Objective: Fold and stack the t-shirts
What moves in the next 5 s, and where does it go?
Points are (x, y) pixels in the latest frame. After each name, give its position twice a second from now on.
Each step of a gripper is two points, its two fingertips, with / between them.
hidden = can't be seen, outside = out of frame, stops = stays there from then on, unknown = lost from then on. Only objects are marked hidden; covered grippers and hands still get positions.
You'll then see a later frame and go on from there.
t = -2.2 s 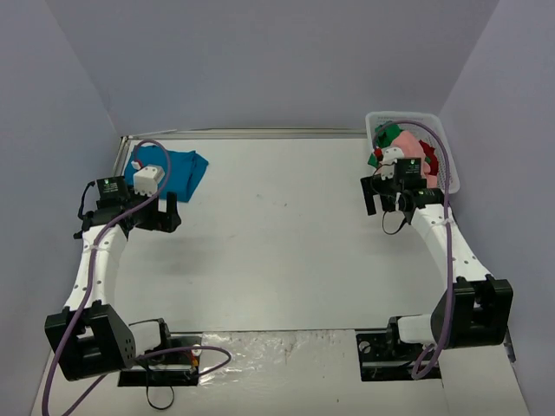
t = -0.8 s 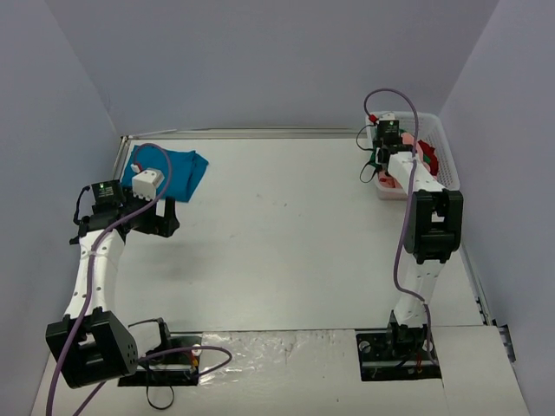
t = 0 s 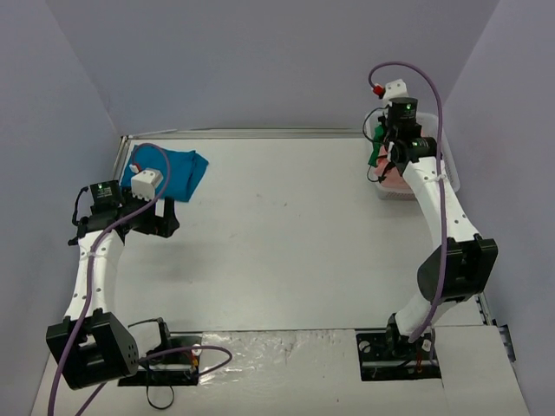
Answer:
pink t-shirt: (401, 163) (374, 136) (334, 187) (320, 223) (317, 238) (317, 238) (317, 238) (322, 232) (333, 221) (333, 219) (326, 224)
robot's left gripper: (149, 217)/(177, 224) (150, 217)/(177, 224) (148, 217)/(176, 223) (148, 218)/(176, 224) (152, 220)/(179, 226) (150, 221)/(177, 227) (150, 221)/(177, 227) (151, 221)/(178, 227) (165, 216)/(190, 226) (209, 191)/(229, 210) (258, 184)/(272, 184)
robot's right gripper: (402, 134)/(406, 133) (385, 98)/(390, 97) (336, 165)/(338, 162) (301, 205)/(317, 184) (312, 233)/(321, 217) (293, 265)/(298, 250) (292, 267)/(296, 252) (298, 235)/(299, 233) (354, 163)/(356, 161) (345, 164)/(347, 162) (298, 178)/(299, 177)

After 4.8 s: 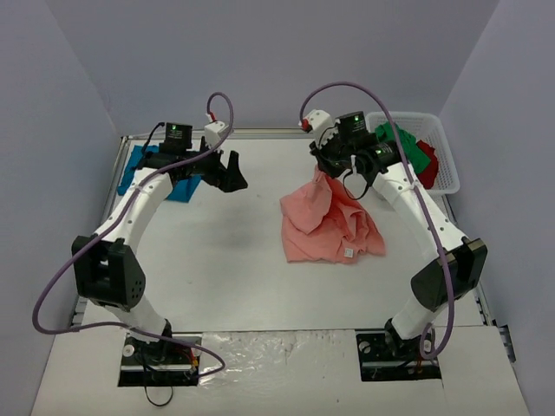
pink t-shirt: (330, 221) (322, 227) (317, 231) stops
robot's left gripper: (229, 174)/(248, 185) (274, 178)/(283, 171) (299, 179)/(302, 169) (293, 193)/(294, 182) (292, 204)/(294, 195) (292, 203)/(294, 192) (288, 191)/(287, 182) (279, 189)/(278, 182) (278, 174)/(282, 176) (280, 212)/(288, 224) (288, 194)/(297, 209)
robot's right gripper: (318, 167)/(320, 166) (293, 182)/(294, 181) (272, 198)/(273, 196) (284, 198)/(284, 196) (290, 197)/(290, 195) (292, 197)/(293, 195) (307, 188)/(308, 186) (303, 184)/(304, 182) (300, 187)/(301, 185) (302, 188)/(303, 186) (305, 186)/(306, 185)

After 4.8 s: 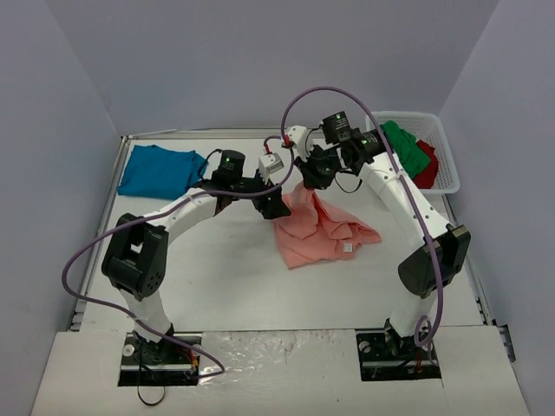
pink t-shirt: (317, 231) (317, 231) (317, 232) (317, 233) (300, 228) (252, 220) (248, 225) (245, 225) (246, 225) (267, 178) (265, 223)
robot's left gripper: (283, 197)/(292, 213) (293, 189)/(300, 204) (295, 194)/(302, 208) (307, 200)/(308, 201) (281, 188)/(282, 189) (242, 170)/(243, 171) (230, 183)/(231, 184) (220, 186)/(221, 187) (214, 189)/(215, 190) (165, 161)/(167, 162) (175, 228)/(176, 229)
robot's right gripper: (305, 187)/(306, 185) (308, 192)/(309, 190) (308, 202)/(309, 201) (306, 205)/(306, 203) (309, 216)/(316, 197) (324, 233)/(336, 216) (303, 224)/(313, 211) (289, 223)/(298, 211) (287, 221)/(288, 220) (349, 179)/(350, 178) (361, 206)/(362, 205)

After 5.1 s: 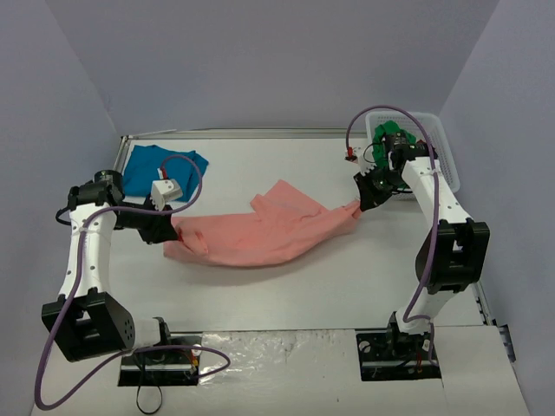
pink t-shirt: (264, 231) (263, 248) (263, 248) (263, 248) (263, 248) (263, 249) (263, 250) (263, 252) (263, 254) stops
robot's left gripper: (176, 235)/(178, 237) (178, 235)/(181, 248) (182, 237)/(188, 244) (178, 236)/(185, 242) (177, 237)/(183, 242) (176, 236)/(182, 241) (176, 236)/(182, 241) (179, 236)/(181, 238) (179, 237)/(182, 239) stops
robot's right gripper: (362, 209)/(363, 208) (361, 214)/(371, 203) (324, 204)/(333, 195) (303, 203)/(312, 193) (297, 202)/(304, 196) (297, 201)/(298, 199) (298, 191)/(299, 189) (331, 247)/(332, 243) (335, 240)/(342, 224) (335, 261)/(341, 250) (342, 267)/(343, 265)

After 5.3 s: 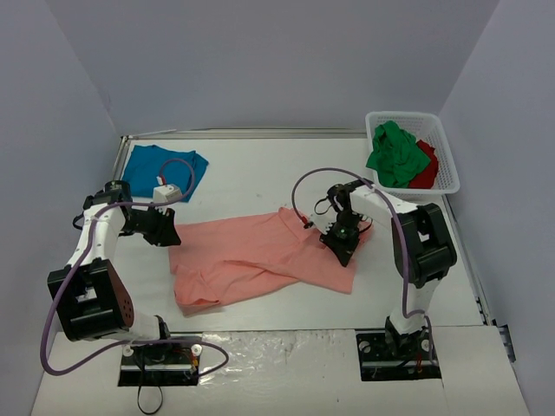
pink t-shirt: (263, 257) (263, 257) (263, 257) (264, 253) (265, 250) (265, 250) (265, 251) (268, 248) (271, 237) (273, 231) (273, 231)
robot's left gripper: (179, 241)/(181, 243) (179, 242)/(181, 244) (179, 242)/(181, 244) (185, 244)/(188, 246) (196, 253)/(202, 260) (202, 264)/(206, 272) (210, 273)/(213, 280) (214, 275)/(216, 277) (216, 240)/(219, 243) (203, 223)/(209, 231) (208, 248)/(212, 261)
robot's right gripper: (343, 266)/(344, 265) (345, 265)/(350, 256) (346, 264)/(347, 263) (350, 200)/(352, 199) (350, 227)/(351, 226) (350, 230)/(352, 230) stops

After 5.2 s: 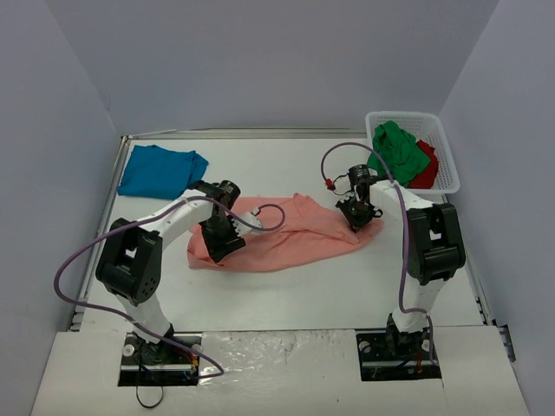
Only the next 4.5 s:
pink t-shirt: (273, 231) (273, 231) (273, 231) (278, 229) (283, 217) (295, 203) (299, 215) (295, 228) (293, 197) (304, 168)
robot's left gripper: (213, 248)/(217, 261) (220, 257)/(223, 271) (222, 266)/(222, 267) (192, 210)/(193, 211) (176, 201)/(177, 203) (168, 185)/(169, 186) (159, 177)/(160, 179) (157, 159)/(159, 161) (183, 145)/(185, 146) (165, 137)/(167, 138)
robot's right gripper: (354, 231)/(355, 230) (354, 231)/(355, 230) (354, 231)/(356, 230) (360, 217)/(361, 216) (372, 161)/(374, 160) (399, 153)/(401, 152) (438, 159)/(441, 157) (446, 130)/(450, 129) (397, 116)/(399, 115) (428, 104)/(431, 103)

